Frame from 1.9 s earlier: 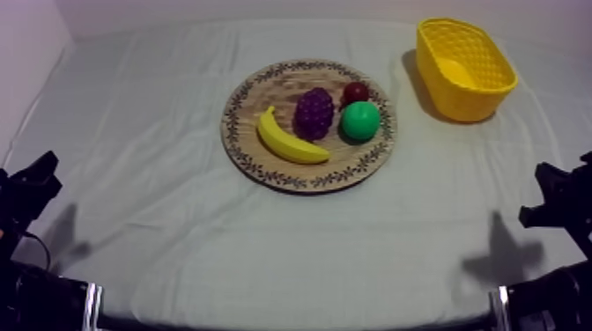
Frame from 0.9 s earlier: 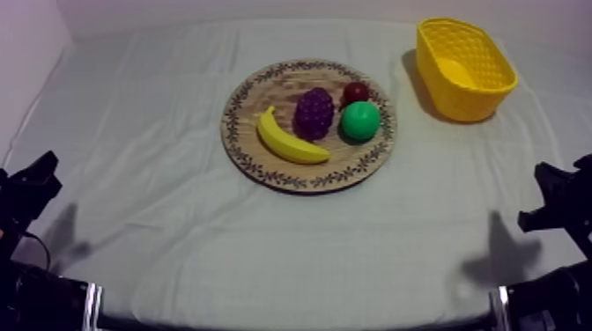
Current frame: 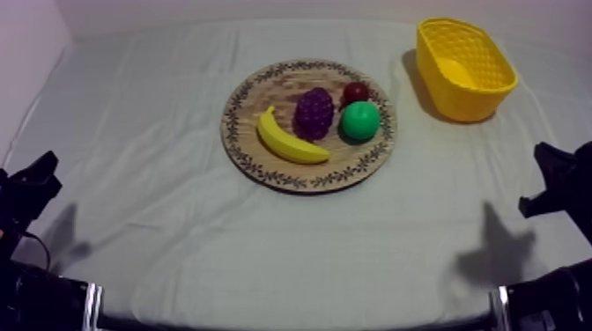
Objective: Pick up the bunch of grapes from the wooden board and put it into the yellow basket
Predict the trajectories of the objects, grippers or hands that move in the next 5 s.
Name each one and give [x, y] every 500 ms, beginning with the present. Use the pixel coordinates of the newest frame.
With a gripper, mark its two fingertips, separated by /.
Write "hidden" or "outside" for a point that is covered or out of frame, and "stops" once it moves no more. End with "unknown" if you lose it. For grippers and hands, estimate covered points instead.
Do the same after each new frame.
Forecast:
robot's right gripper: [540, 154]/[540, 154] [557, 87]/[557, 87] [555, 8]/[555, 8] outside outside outside outside outside outside outside [280, 20]/[347, 7]

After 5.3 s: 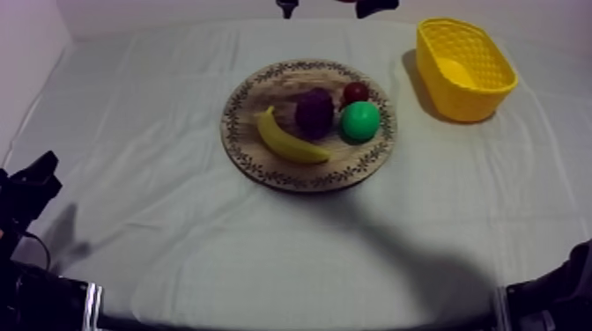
purple bunch of grapes: [314, 114] [314, 114] [314, 114] [314, 114] [314, 114] [314, 115] [314, 116] [316, 114] [332, 110] [378, 98] [442, 79]
robot's right gripper: [280, 24]/[352, 10] [283, 67]/[349, 48] [286, 95]/[346, 79] [282, 119]/[336, 102] [279, 120]/[332, 105] [283, 117]/[335, 103] [290, 119]/[328, 108] [292, 115]/[327, 105] [300, 111]/[337, 100] [348, 96]/[386, 84] [422, 51]/[460, 45]

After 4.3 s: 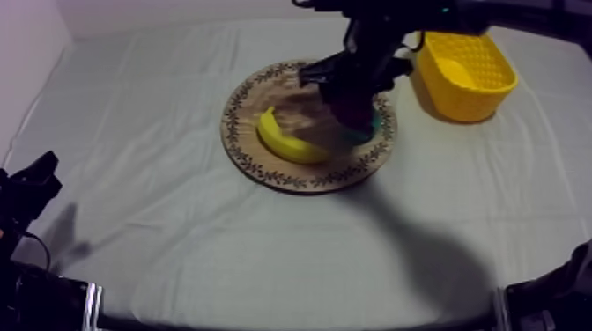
purple bunch of grapes: [352, 106] [416, 87] [480, 67] [484, 45] [470, 44] [465, 53] [454, 60] [447, 64] stops
robot's right gripper: [324, 106]/[361, 93] [391, 66]/[429, 58] [457, 47]/[492, 45] [457, 33]/[491, 33] [441, 31]/[473, 31] [439, 47]/[469, 48] [435, 48]/[480, 49] [447, 44]/[495, 46] [486, 60]/[521, 61] [516, 111]/[532, 109] [531, 167]/[535, 165]

